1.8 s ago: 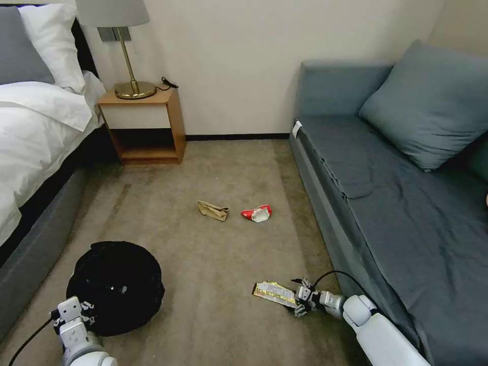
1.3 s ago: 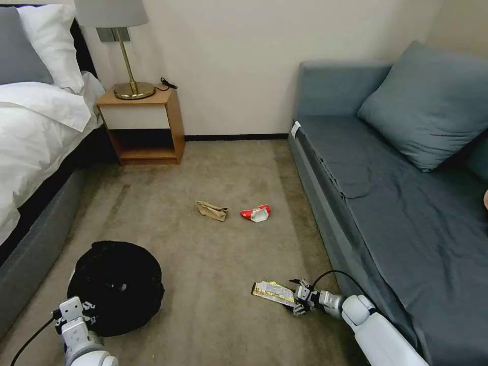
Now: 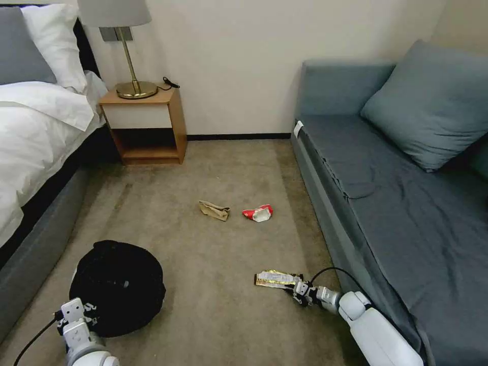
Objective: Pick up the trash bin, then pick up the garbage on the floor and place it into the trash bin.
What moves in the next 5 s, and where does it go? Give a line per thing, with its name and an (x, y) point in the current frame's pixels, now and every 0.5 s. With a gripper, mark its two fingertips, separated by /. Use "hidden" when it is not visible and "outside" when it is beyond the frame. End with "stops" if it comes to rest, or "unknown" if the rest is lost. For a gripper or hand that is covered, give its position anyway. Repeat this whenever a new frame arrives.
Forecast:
robot's left gripper: (77, 302)/(77, 301) (78, 302)/(78, 302) (80, 300)/(80, 300) stops
robot's right gripper: (291, 289)/(290, 291) (291, 290)/(291, 291) (289, 286)/(289, 287) (285, 276)/(285, 276) (284, 278)/(284, 278) (287, 277)/(287, 277) (281, 263)/(279, 266) (274, 258)/(267, 273) (277, 257)/(267, 278) (276, 262)/(266, 282) (278, 265)/(269, 285)

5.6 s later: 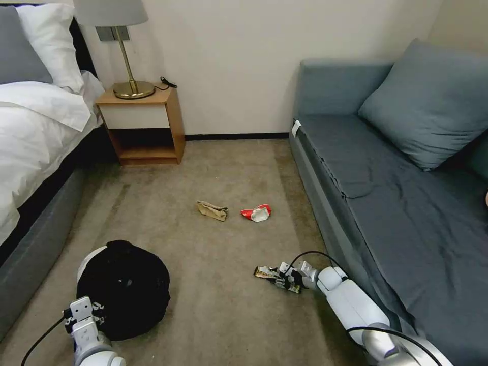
trash bin with black liner: (123, 290) (123, 290) (123, 289) (128, 283) (134, 275) (142, 269) (147, 267) (147, 266) (145, 266) (128, 267) (116, 268)
yellow and silver wrapper: (278, 279) (281, 277) (277, 268) (248, 248) (201, 242) (163, 243) (152, 252) (155, 257) (155, 268) (141, 268) (130, 269)
robot's left gripper: (84, 299)/(84, 299) (84, 299)/(84, 299) (83, 297)/(83, 297) (87, 289)/(88, 289) (94, 279)/(94, 279) (102, 272)/(102, 272) (109, 270)/(109, 270) (108, 269)/(108, 269) (106, 270)/(106, 270) (89, 272)/(89, 272) (77, 274)/(77, 274)
robot's right gripper: (275, 272)/(272, 280) (276, 277)/(276, 277) (273, 269)/(273, 269) (244, 244)/(244, 244) (196, 232)/(196, 232) (157, 249)/(157, 249) (141, 251)/(141, 251) (149, 252)/(148, 253) (156, 246)/(147, 264) (188, 215)/(169, 240) (248, 198)/(226, 213)

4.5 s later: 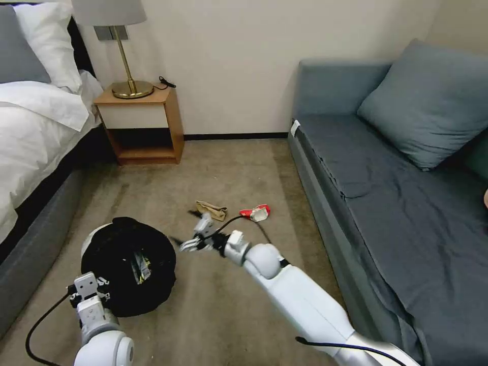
trash bin with black liner: (128, 267) (116, 268) (110, 268) (106, 269) (106, 269) (106, 270) (107, 270) (108, 270) (108, 271) (106, 271) (102, 271)
yellow and silver wrapper: (141, 268) (130, 269) (123, 269) (120, 269) (120, 270) (120, 270) (121, 270) (122, 271) (122, 272) (120, 272) (117, 272)
crumpled brown paper bag: (213, 210) (213, 210) (213, 210) (212, 214) (211, 222) (209, 231) (208, 241) (206, 255) (204, 270) (203, 281) (203, 288)
red and white wrapper: (256, 213) (256, 213) (256, 213) (256, 217) (257, 225) (257, 234) (257, 245) (258, 258) (259, 273) (261, 283) (262, 291)
robot's left gripper: (89, 272)/(89, 272) (77, 274)/(77, 274) (64, 276)/(65, 276) (63, 276)/(63, 276) (63, 277)/(63, 277) (64, 278)/(65, 278) (65, 277)/(65, 277) (66, 277)/(66, 277) (66, 278)/(66, 278) (65, 279)/(66, 279) (61, 279)/(61, 279)
robot's right gripper: (188, 215)/(169, 240) (248, 198)/(226, 213) (270, 219)/(249, 229) (268, 222)/(247, 233) (267, 222)/(246, 233) (266, 222)/(246, 233) (265, 223)/(244, 234) (261, 225)/(241, 237) (259, 227)/(239, 240) (254, 230)/(235, 244) (228, 239)/(213, 259)

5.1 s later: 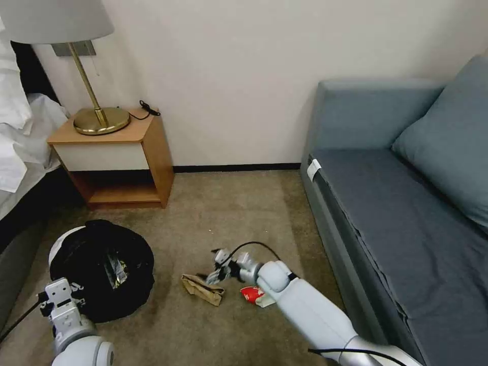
trash bin with black liner: (101, 271) (99, 271) (98, 274) (97, 270) (102, 268) (105, 269) (105, 272) (110, 269) (120, 264) (132, 261) (135, 262)
yellow and silver wrapper: (116, 271) (114, 272) (114, 274) (113, 270) (118, 268) (120, 269) (120, 272) (124, 270) (134, 266) (144, 264) (148, 266)
crumpled brown paper bag: (203, 290) (203, 290) (203, 290) (203, 290) (205, 287) (207, 282) (207, 262) (191, 234) (155, 228) (128, 240) (150, 249)
robot's left gripper: (60, 278)/(60, 278) (55, 279)/(55, 279) (53, 282)/(53, 282) (53, 280)/(53, 280) (58, 273)/(59, 273) (63, 276)/(63, 276) (62, 280)/(62, 280) (67, 277)/(67, 277) (79, 270)/(79, 270) (93, 266)/(93, 266) (95, 268)/(95, 268)
robot's right gripper: (219, 245)/(205, 267) (202, 278)/(189, 304) (208, 279)/(195, 304) (211, 276)/(198, 299) (215, 281)/(207, 295) (214, 288)/(213, 290) (213, 271)/(213, 271) (206, 236)/(206, 236) (158, 233)/(158, 233) (134, 247)/(133, 248) (156, 252)/(154, 255)

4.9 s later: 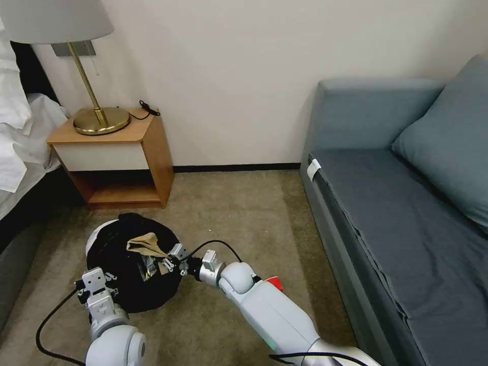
trash bin with black liner: (134, 262) (140, 263) (133, 267) (126, 270) (125, 271) (127, 271) (129, 272) (128, 271) (128, 270) (131, 270) (140, 266)
crumpled brown paper bag: (149, 249) (150, 250) (145, 262) (139, 273) (138, 277) (140, 277) (142, 278) (141, 277) (141, 276) (144, 275) (152, 272)
red and white wrapper: (262, 292) (262, 292) (262, 292) (262, 292) (262, 292) (262, 292) (262, 291) (262, 290) (262, 289) (256, 271) (223, 232)
robot's left gripper: (95, 268)/(95, 268) (100, 268)/(100, 268) (98, 270)/(98, 270) (85, 276)/(86, 276) (86, 277)/(86, 277) (90, 276)/(90, 276) (89, 278)/(89, 278) (89, 276)/(89, 276) (89, 275)/(89, 275) (93, 274)/(93, 274) (101, 271)/(101, 270)
robot's right gripper: (153, 255)/(153, 255) (157, 248)/(147, 262) (159, 245)/(140, 272) (190, 241)/(174, 267) (231, 271)/(219, 298) (254, 288)/(243, 314) (263, 282)/(252, 305) (262, 285)/(255, 300) (258, 291)/(256, 293) (255, 281)/(255, 281) (223, 227)/(223, 227)

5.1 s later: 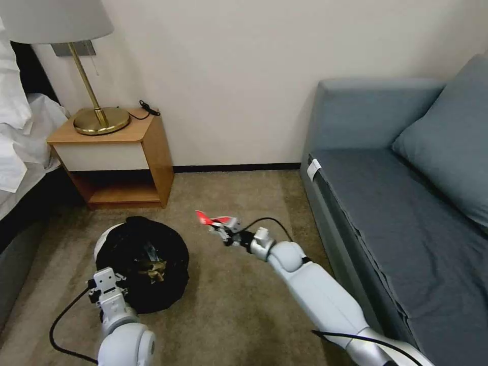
trash bin with black liner: (142, 265) (148, 262) (150, 262) (149, 265) (145, 267) (133, 264) (120, 262) (113, 262) (107, 262) stops
red and white wrapper: (216, 223) (169, 242) (154, 262) (159, 260) (162, 262) (148, 267) (133, 273) (125, 271) (118, 270) (116, 262) (116, 253)
robot's left gripper: (105, 269)/(105, 269) (112, 265)/(113, 265) (114, 266)/(114, 266) (112, 268)/(112, 268) (108, 278)/(108, 278) (99, 294)/(99, 293) (90, 291)/(90, 291) (86, 289)/(86, 289) (88, 302)/(94, 290) (41, 313)/(63, 280) (30, 271)/(73, 249)
robot's right gripper: (210, 223)/(209, 223) (165, 238)/(165, 238) (151, 262)/(151, 262) (164, 255)/(154, 268) (190, 234)/(171, 257) (185, 235)/(164, 258) (215, 206)/(193, 221) (230, 212)/(209, 226) (228, 220)/(206, 235) (231, 221)/(209, 235) (252, 213)/(228, 220)

